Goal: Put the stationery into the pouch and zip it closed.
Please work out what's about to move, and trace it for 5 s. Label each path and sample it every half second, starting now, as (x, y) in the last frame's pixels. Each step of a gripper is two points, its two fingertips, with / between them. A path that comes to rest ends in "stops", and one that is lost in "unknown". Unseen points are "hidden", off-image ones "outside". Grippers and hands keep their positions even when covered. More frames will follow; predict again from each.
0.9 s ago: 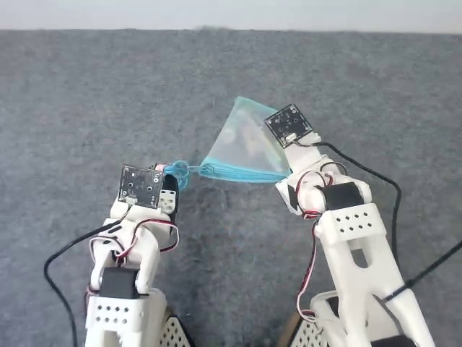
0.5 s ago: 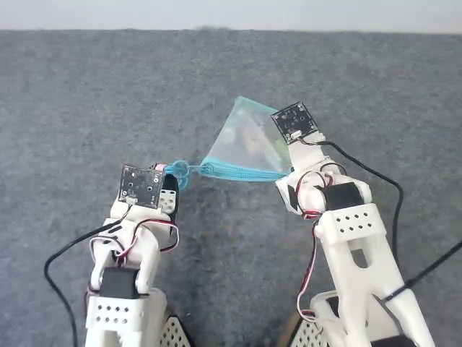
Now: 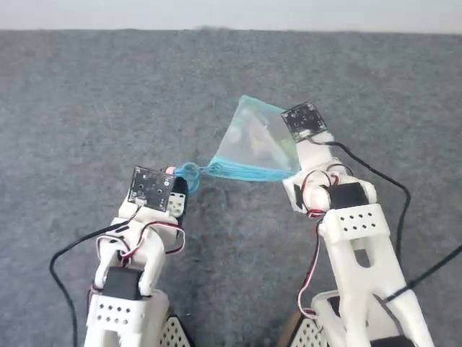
blue mesh zipper pouch: (261, 143) (255, 155) (262, 161) (264, 165) stops
green and white glue stick: (237, 127) (232, 129) (235, 138) (235, 143) stops
pink eraser: (256, 140) (248, 146) (256, 153) stops
light blue pen: (268, 145) (261, 153) (268, 156) stops
left gripper: (167, 168)/(174, 171) (163, 166)/(206, 181) (186, 176)/(229, 203) (185, 176)/(235, 202) (168, 170)/(204, 186) (150, 165)/(174, 170) (152, 171)/(165, 171) (183, 195)/(189, 198) (185, 202)/(190, 205) stops
right gripper: (296, 138)/(305, 134) (314, 142)/(325, 140) (314, 142)/(325, 140) (314, 142)/(325, 140) (312, 163)/(322, 160) (310, 184)/(319, 181) (316, 200)/(324, 197) (334, 207)/(340, 205) stops

